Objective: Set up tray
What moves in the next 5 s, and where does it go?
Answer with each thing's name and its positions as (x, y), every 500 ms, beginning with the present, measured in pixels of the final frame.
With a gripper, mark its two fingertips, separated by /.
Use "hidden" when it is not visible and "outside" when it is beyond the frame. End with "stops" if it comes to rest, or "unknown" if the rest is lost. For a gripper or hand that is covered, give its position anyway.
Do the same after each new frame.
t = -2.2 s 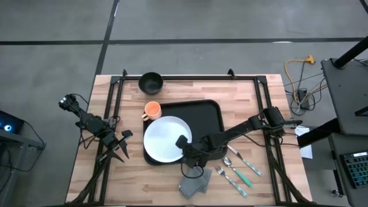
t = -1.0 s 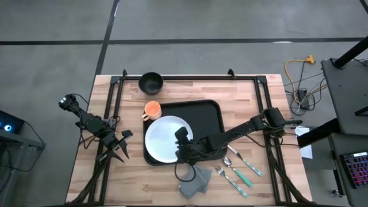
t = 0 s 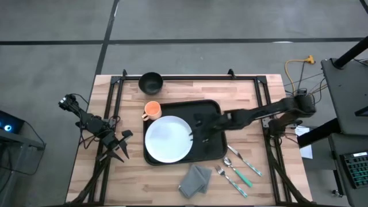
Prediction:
robot's left gripper: (128, 158)/(125, 161) (128, 158)/(125, 161) (128, 158)/(125, 161) (128, 158)/(125, 161) (128, 158)/(125, 161) (128, 158)/(125, 161) (125, 156)/(122, 159) (135, 142)/(133, 146) (139, 128)/(139, 133) (139, 113)/(140, 116) (143, 104)/(145, 107)
robot's right gripper: (191, 139)/(190, 136) (211, 129)/(210, 126) (227, 125)/(227, 121) (239, 121)/(238, 118) (243, 121)/(242, 118) (238, 120)/(238, 117) (233, 121)/(233, 118) stops

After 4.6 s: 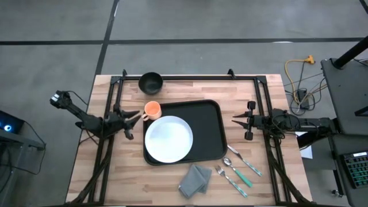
robot's left gripper: (139, 111)/(141, 114) (145, 101)/(147, 104) (151, 94)/(154, 97) (159, 86)/(161, 88) (160, 80)/(164, 83) (157, 80)/(162, 83) (155, 84)/(160, 88) (154, 87)/(159, 90) (154, 88)/(158, 91) (156, 88)/(156, 89) (157, 84)/(157, 84)

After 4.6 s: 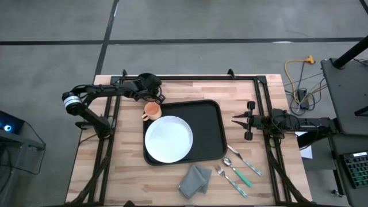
black bowl: (148, 84) (155, 84) (163, 85) (170, 97) (174, 116) (174, 129) (172, 134) (170, 136) (168, 137) stops
robot's left gripper: (156, 88)/(156, 88) (157, 84)/(157, 84) (166, 88)/(166, 88) (175, 105)/(175, 105) (177, 128)/(177, 128) (176, 141)/(176, 141) (173, 148)/(173, 148) (170, 148)/(170, 148) stops

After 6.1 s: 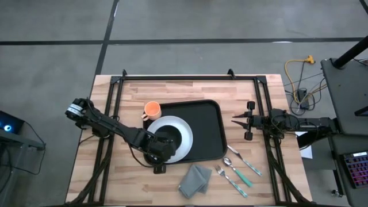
robot's left gripper: (171, 156)/(171, 157) (170, 173)/(170, 174) (162, 186)/(161, 186) (146, 174)/(145, 175) (136, 163)/(136, 164) (134, 162)/(134, 163) (130, 159)/(129, 159) (120, 161)/(119, 162) (116, 157)/(115, 157) (122, 158)/(121, 159) (125, 159)/(125, 160)

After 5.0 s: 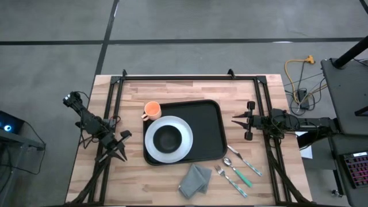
robot's right gripper: (232, 120)/(232, 118) (232, 120)/(232, 118) (232, 120)/(232, 118) (235, 116)/(235, 114) (235, 117)/(235, 114) (234, 117)/(234, 115) (229, 121)/(229, 119) (227, 125)/(227, 118) (228, 137)/(226, 126) (226, 144)/(223, 134) (216, 160)/(211, 151)

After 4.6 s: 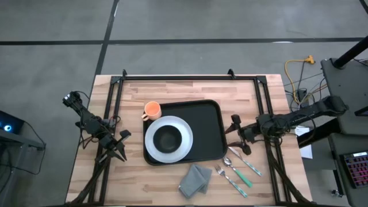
gray cloth napkin: (195, 181) (195, 181) (195, 181) (194, 181) (192, 182) (192, 183) (195, 178) (200, 163) (203, 150) (206, 141) (206, 136)
robot's right gripper: (225, 146)/(221, 136) (214, 164)/(209, 156) (207, 173)/(202, 166) (206, 180)/(201, 175) (201, 184)/(196, 179) (197, 184)/(196, 183) (192, 168)/(192, 168) (201, 151)/(201, 151) (206, 134)/(206, 134) (210, 125)/(210, 125) (212, 119)/(212, 119)

